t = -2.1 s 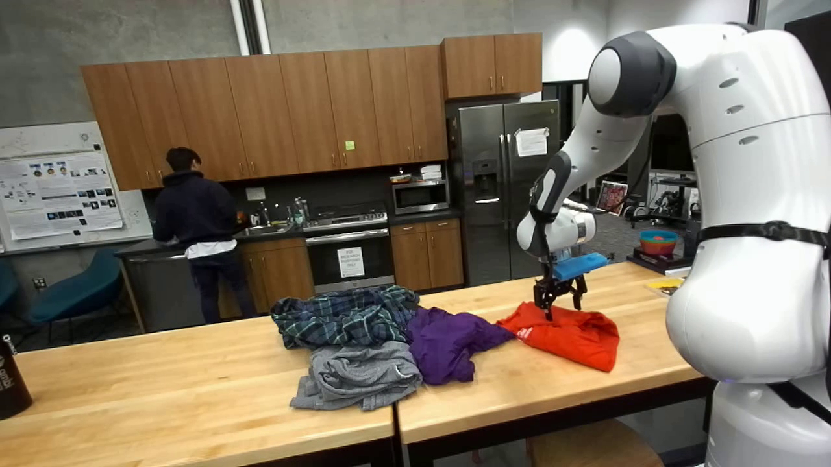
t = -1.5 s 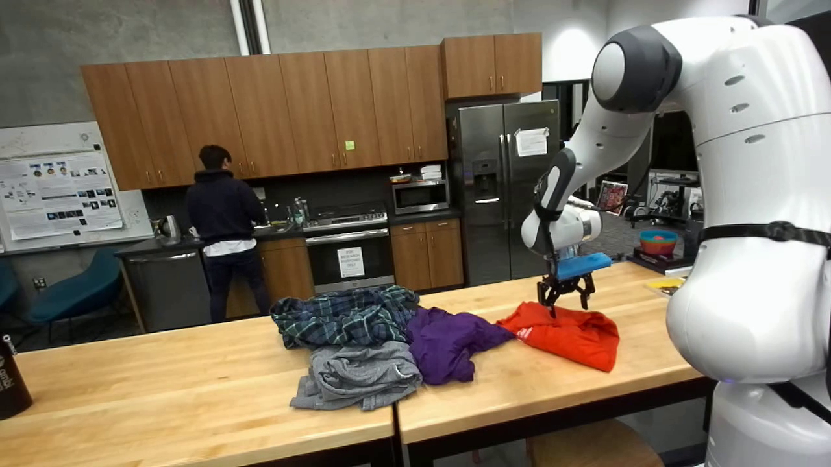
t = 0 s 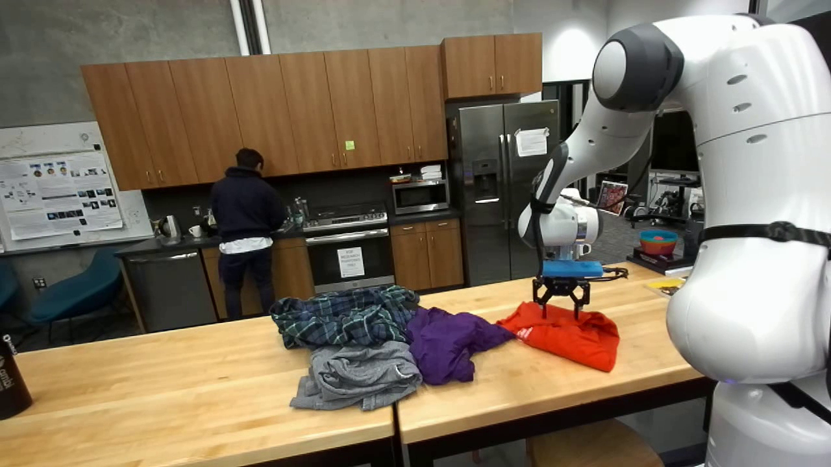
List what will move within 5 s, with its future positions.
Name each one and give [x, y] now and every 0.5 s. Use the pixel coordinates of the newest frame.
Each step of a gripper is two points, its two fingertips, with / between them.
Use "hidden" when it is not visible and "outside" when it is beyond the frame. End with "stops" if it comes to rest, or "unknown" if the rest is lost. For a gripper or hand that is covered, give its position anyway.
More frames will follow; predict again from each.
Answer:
gripper: [574, 319]/[546, 318] [575, 320]/[547, 317] [578, 320]/[549, 316] [577, 322]/[549, 318] [580, 329]/[557, 326] [574, 332]/[573, 331] [581, 332]/[568, 331] [593, 323]/[563, 323] [584, 324]/[569, 324] [577, 324]/[575, 324] [569, 320]/[568, 320]

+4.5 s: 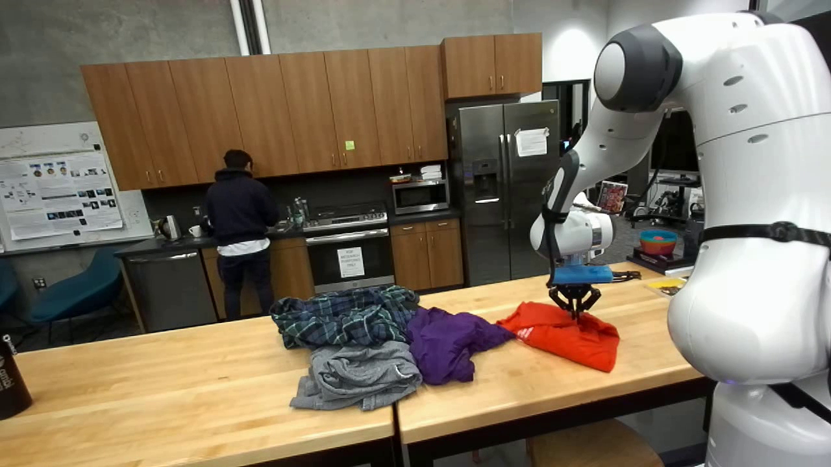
red shirt: [566, 333] [566, 333] [565, 333] [566, 336] [568, 341] [566, 345] [559, 347] [553, 349] [546, 348] [539, 348] [535, 350]
gripper: [577, 323]/[575, 323] [568, 319]/[567, 319] [565, 317]/[563, 317] [575, 316]/[574, 316] [573, 320]/[571, 320] [563, 318]/[561, 318] [551, 312]/[550, 313] [540, 310]/[539, 310] [533, 302]/[531, 302] [521, 301]/[520, 302] [511, 314]/[510, 314]

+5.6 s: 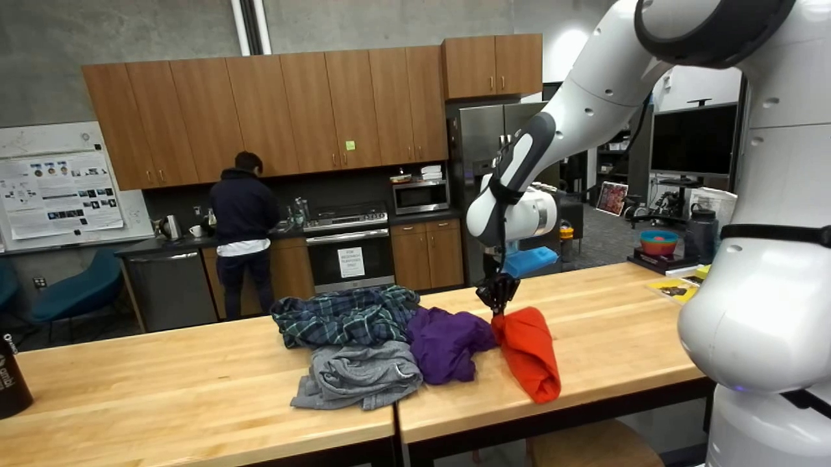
red shirt: [528, 353] [537, 357] stops
gripper: [499, 320]/[498, 320] [494, 323]/[489, 326] [496, 317]/[481, 326] [503, 310]/[483, 320] [518, 302]/[493, 309] [528, 300]/[497, 302] [532, 313]/[499, 312] [542, 327]/[508, 327] [550, 337]/[515, 336] [549, 343]/[514, 341] [547, 349]/[514, 348]

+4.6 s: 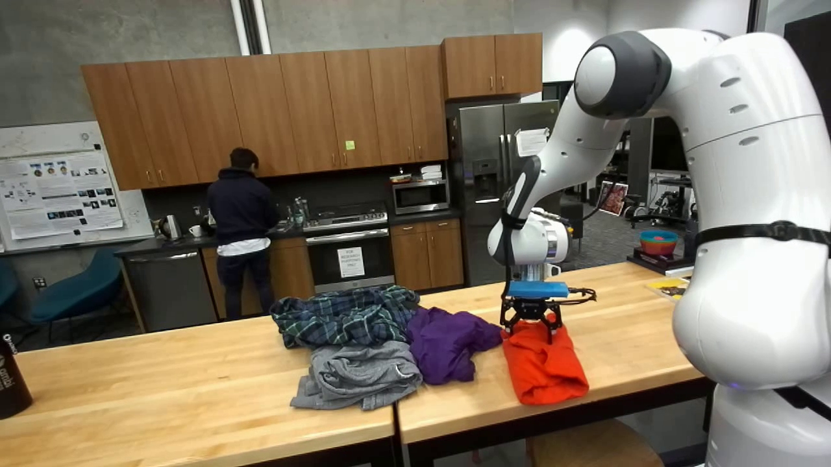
red shirt: [543, 361] [540, 359] [539, 357] [549, 347] [566, 332] [559, 327] [549, 313] [532, 297] [512, 289] [492, 287] [473, 285]
gripper: [548, 344]/[514, 342] [547, 349]/[514, 348] [537, 346]/[522, 346] [545, 332]/[538, 332] [561, 311]/[554, 310] [554, 302]/[547, 302] [540, 290]/[534, 290] [525, 273]/[518, 273] [496, 262]/[490, 263] [473, 256]/[467, 258] [457, 262]/[452, 264]

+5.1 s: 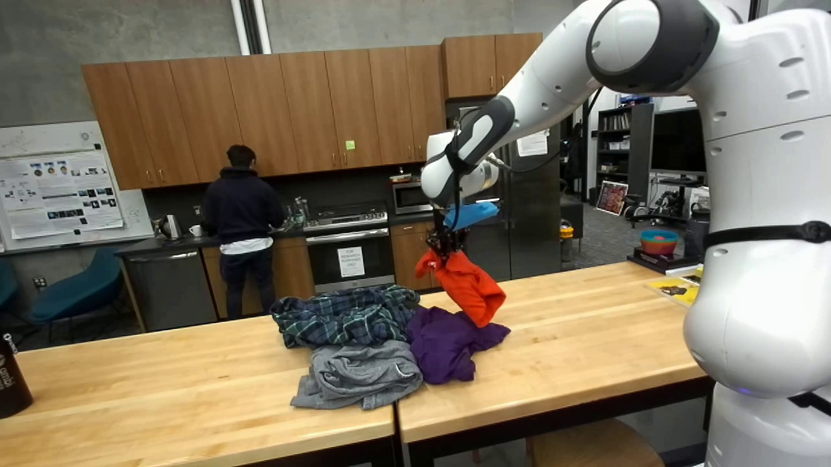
red shirt: [467, 284] [455, 295] [443, 306] [434, 315] stops
gripper: [453, 264]/[448, 266] [444, 270]/[438, 273] [433, 275]/[428, 278] [440, 279]/[423, 288] [498, 256]/[473, 270] [536, 246]/[509, 257] [535, 240]/[507, 247] stops

